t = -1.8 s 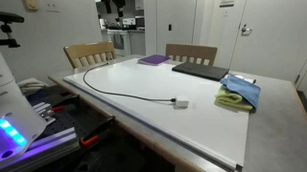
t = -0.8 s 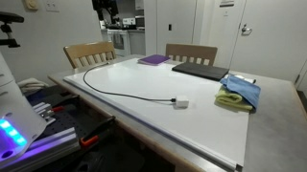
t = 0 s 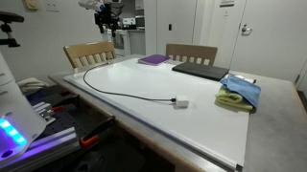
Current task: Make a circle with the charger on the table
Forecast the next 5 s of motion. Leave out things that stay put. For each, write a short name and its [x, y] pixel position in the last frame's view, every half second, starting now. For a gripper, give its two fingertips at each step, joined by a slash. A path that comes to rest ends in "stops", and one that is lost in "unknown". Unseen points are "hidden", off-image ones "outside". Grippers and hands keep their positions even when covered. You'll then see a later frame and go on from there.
gripper: [114, 37]/[104, 33] [115, 43]/[104, 40] [114, 45]/[103, 41] [110, 48]/[100, 44] [105, 53]/[95, 49] [107, 57]/[97, 54] [109, 58]/[98, 57] [112, 59]/[101, 58] [113, 61]/[103, 59] [113, 62]/[104, 60] [112, 64]/[104, 62]

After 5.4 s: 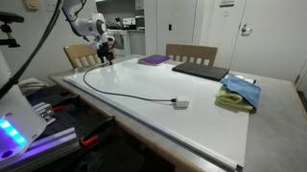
white charger with black cable: [136, 91] [136, 91] [136, 91] [136, 91] [136, 91] [136, 91] [136, 91] [138, 89] [141, 87] [142, 86] [142, 85]
gripper: [111, 64]/[104, 63] [106, 65]/[99, 62] [107, 65]/[99, 62] [107, 65]/[100, 61] [107, 64]/[103, 62] [105, 64]/[105, 64] [102, 64]/[102, 63] [102, 60]/[102, 60] [112, 53]/[112, 53] [124, 49]/[124, 49] [126, 49]/[125, 48]

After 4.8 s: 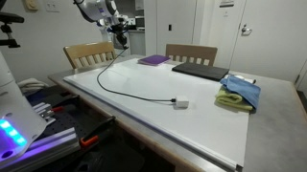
white charger with black cable: [142, 85] [142, 85] [142, 85] [143, 86] [143, 88] [143, 90] stops
gripper: [126, 49]/[126, 49] [125, 49]/[125, 49] [128, 49]/[127, 49] [137, 53]/[136, 53] [142, 59]/[142, 58] [140, 68]/[140, 68] [138, 76]/[138, 75] [136, 79]/[137, 78] [133, 79]/[140, 75] [134, 69]/[146, 62] [138, 61]/[149, 57]

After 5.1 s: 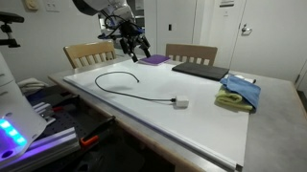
gripper: [137, 61]/[148, 57] [140, 60]/[150, 56] [150, 60]/[160, 56] [164, 64]/[169, 59] [165, 66]/[170, 60] [168, 67]/[173, 63] [175, 67]/[176, 64] [183, 76]/[181, 71] [184, 76]/[180, 71] [185, 79]/[181, 74] [181, 88]/[180, 81]

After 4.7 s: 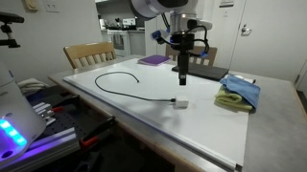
white charger with black cable: [142, 92] [142, 92] [142, 92] [142, 92] [143, 91] [143, 92] [145, 93] [142, 90] [139, 87] [137, 85] [131, 82]
gripper: [183, 84]/[181, 78] [179, 91]/[179, 83] [175, 98]/[174, 88] [181, 107]/[177, 95] [182, 108]/[177, 94] [181, 110]/[178, 97] [183, 109]/[180, 101] [183, 104]/[178, 97] [177, 91]/[172, 87] [175, 85]/[169, 82] [169, 83]/[163, 80]

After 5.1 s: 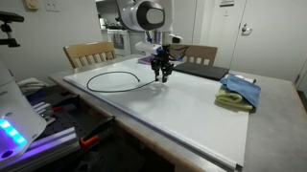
white charger with black cable: [128, 82] [126, 81] [125, 80] [123, 79] [121, 78] [122, 78] [123, 77] [122, 78] [120, 79] [118, 80] [117, 81]
gripper: [164, 82]/[158, 79] [154, 79]/[146, 77] [155, 77]/[147, 75] [155, 71]/[146, 71] [151, 71]/[142, 71] [152, 71]/[144, 71] [151, 67]/[145, 69] [142, 68]/[139, 70] [134, 71]/[131, 73] [130, 73]/[126, 76] [132, 72]/[127, 75]

